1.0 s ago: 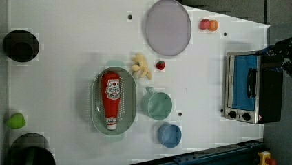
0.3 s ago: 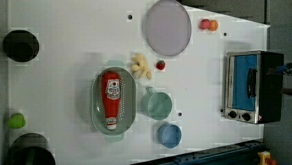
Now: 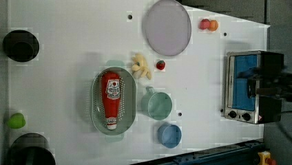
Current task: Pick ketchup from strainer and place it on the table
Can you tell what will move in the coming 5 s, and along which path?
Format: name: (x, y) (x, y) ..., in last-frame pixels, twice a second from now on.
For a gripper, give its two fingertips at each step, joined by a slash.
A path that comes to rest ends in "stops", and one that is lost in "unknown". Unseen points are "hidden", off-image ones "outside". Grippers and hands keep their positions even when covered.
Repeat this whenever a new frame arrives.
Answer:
red ketchup bottle: (111, 97) (111, 97) (111, 97) (111, 97) (111, 97) (111, 97) (111, 98) (123, 98) (154, 86) (207, 66) (240, 65)
robot gripper: (238, 76)/(254, 92) (199, 91)/(219, 103) (150, 109)/(173, 115) (129, 106)/(151, 110) (110, 101)/(131, 102) (105, 95)/(122, 96) (108, 96)/(118, 96) (120, 95)/(130, 97) (150, 82)/(161, 84) (203, 59)/(215, 61) (238, 57)/(248, 61)

